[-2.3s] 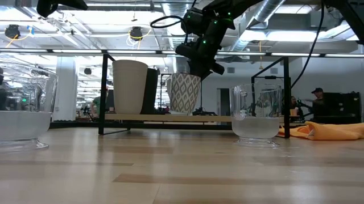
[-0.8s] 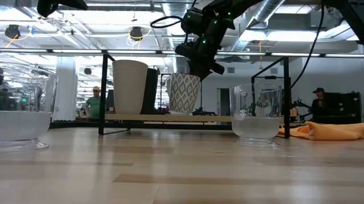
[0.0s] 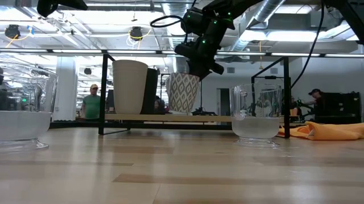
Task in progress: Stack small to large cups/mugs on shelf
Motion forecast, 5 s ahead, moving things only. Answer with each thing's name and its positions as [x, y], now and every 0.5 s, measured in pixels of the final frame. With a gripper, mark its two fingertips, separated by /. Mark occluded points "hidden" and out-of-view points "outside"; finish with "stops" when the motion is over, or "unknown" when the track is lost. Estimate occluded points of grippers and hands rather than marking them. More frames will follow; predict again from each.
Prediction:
robot's right gripper: [189, 86]/[190, 86] [188, 85]/[189, 85] [187, 85]/[188, 85] [187, 85]/[189, 85] [187, 85]/[189, 85] [188, 85]/[189, 86] [186, 91]/[188, 91] [185, 90]/[187, 90] [181, 87]/[188, 89] [182, 73]/[190, 76] [215, 7]/[221, 16]

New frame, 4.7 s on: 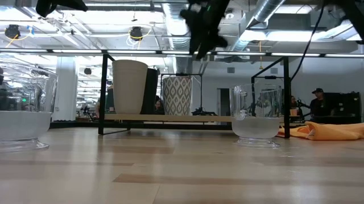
robot's left gripper: [87, 12]/[87, 12] [88, 8]/[88, 8] [86, 12]/[89, 5] [84, 14]/[88, 6] [84, 14]/[88, 6] [84, 12]/[87, 3] [79, 17]/[82, 9] [74, 21]/[77, 13] stops
robot's right gripper: [190, 55]/[197, 60] outside outside outside outside outside outside outside outside outside outside

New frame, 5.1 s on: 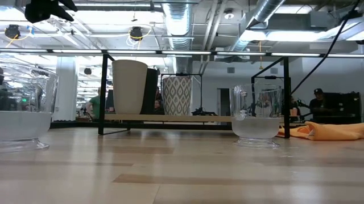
mint green mug: hidden hidden hidden hidden hidden [200, 40] [200, 53] [196, 70] [192, 84] [192, 90] [187, 89]
robot's left gripper: [74, 21]/[77, 13] [74, 21]/[77, 14] [74, 24]/[78, 17] [74, 25]/[78, 19] [74, 26]/[78, 20] [71, 27]/[75, 21] [68, 29]/[72, 24] stops
robot's right gripper: outside outside outside outside outside outside [206, 55]/[206, 56] [200, 63]/[199, 63] [196, 85]/[196, 85] [192, 88]/[192, 89] [187, 87]/[187, 88]

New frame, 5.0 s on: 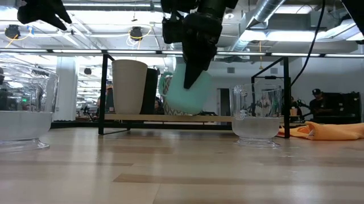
mint green mug: [187, 89] [184, 89] [180, 91] [178, 91] [180, 92] [183, 93] [179, 93] [174, 93] [169, 92] stops
robot's right gripper: [187, 87]/[187, 88] [182, 87]/[182, 88] [180, 87]/[180, 87] [173, 90]/[173, 90] [174, 90]/[175, 91] [168, 86]/[172, 90] [158, 81]/[163, 85] [151, 71]/[157, 77] [149, 57]/[155, 64] [155, 1]/[157, 16] [172, 81]/[172, 81]

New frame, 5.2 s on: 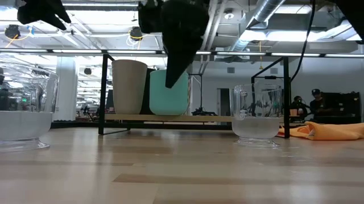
clear glass mug: [256, 116] [256, 116] [256, 116] [256, 116] [256, 116] [256, 116] [258, 115] [242, 66] hidden hidden hidden
robot's right gripper: [169, 85]/[169, 85] [170, 86]/[170, 86] [176, 79]/[176, 79] [188, 55]/[188, 55] outside [274, 31]/[255, 49] [273, 97]/[259, 100] [260, 98]/[259, 99] outside outside outside

